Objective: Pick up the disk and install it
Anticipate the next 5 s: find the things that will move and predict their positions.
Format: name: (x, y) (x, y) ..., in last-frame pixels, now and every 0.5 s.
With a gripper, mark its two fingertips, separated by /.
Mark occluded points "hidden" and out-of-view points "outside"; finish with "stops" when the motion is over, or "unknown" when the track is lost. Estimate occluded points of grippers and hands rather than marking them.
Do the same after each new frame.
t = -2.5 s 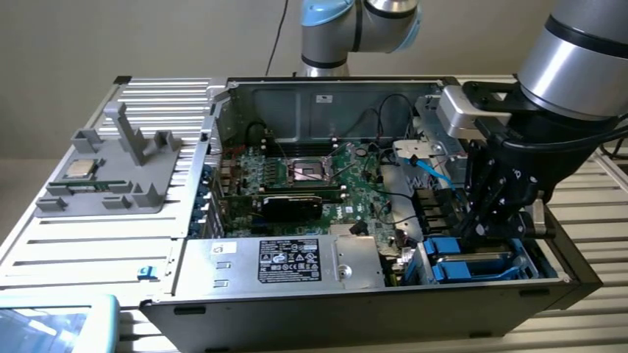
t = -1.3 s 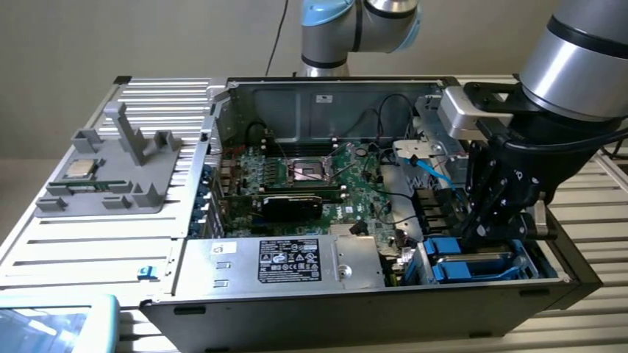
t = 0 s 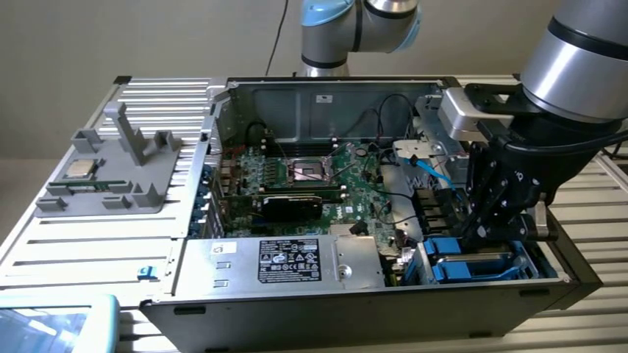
gripper: (472, 234)/(474, 239) (472, 234)/(474, 239) (472, 234)/(474, 239) (472, 235)/(474, 239) (472, 235)/(474, 239) (471, 232)/(476, 241) (473, 226)/(479, 241) (480, 218)/(488, 233) (488, 212)/(496, 227) stops

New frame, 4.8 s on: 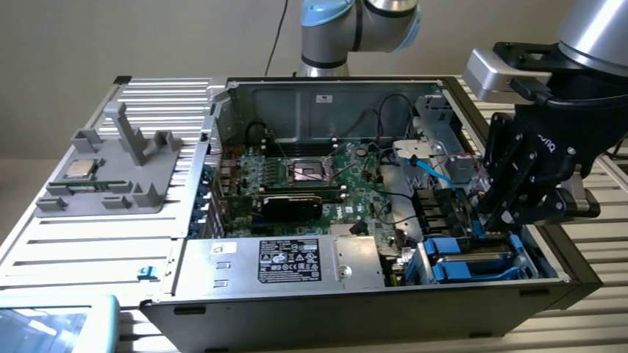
gripper: (488, 211)/(496, 227) (489, 211)/(497, 227) (490, 214)/(495, 223) (493, 218)/(493, 218) (493, 218)/(493, 218) (491, 215)/(491, 216) (488, 211)/(489, 211) (486, 207)/(486, 207) stops

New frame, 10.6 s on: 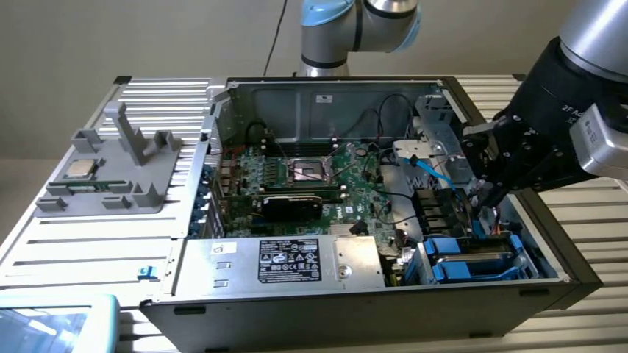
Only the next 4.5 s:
gripper: (487, 198)/(488, 198) (487, 198)/(488, 198) (487, 197)/(488, 197) (487, 196)/(488, 196) (486, 197)/(487, 197) (485, 199)/(485, 199) (484, 201)/(484, 201) (484, 202)/(485, 202) (487, 208)/(488, 208) (487, 216)/(488, 216)

